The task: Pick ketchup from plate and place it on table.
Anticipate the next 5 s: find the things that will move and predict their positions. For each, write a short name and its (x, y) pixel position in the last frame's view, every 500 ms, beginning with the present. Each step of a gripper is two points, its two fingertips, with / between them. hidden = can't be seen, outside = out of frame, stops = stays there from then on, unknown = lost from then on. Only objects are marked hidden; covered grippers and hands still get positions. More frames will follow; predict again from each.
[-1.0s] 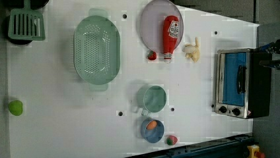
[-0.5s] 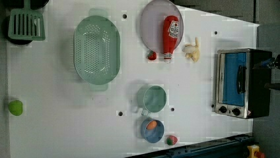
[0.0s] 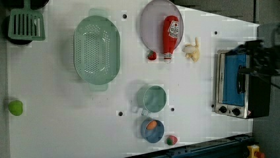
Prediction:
red ketchup bottle: (170, 37) (170, 37) (170, 37) (170, 37) (170, 36) (171, 35) (188, 39) (227, 47) (236, 58) (213, 71) (190, 85)
robot gripper: (225, 54)/(238, 71) (193, 52)/(206, 62) (181, 47)/(195, 55) (170, 42)/(183, 48) (162, 37)/(174, 41) (163, 35)/(172, 37) (180, 38)/(190, 40) (216, 44)/(228, 46) (227, 53)/(239, 56) (209, 65)/(220, 71) (191, 77)/(202, 85)

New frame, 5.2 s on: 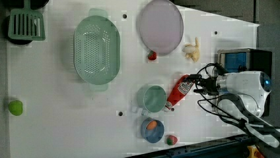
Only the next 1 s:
robot gripper: (184, 81)/(194, 91) (216, 65)/(226, 79) (250, 51)/(260, 69)

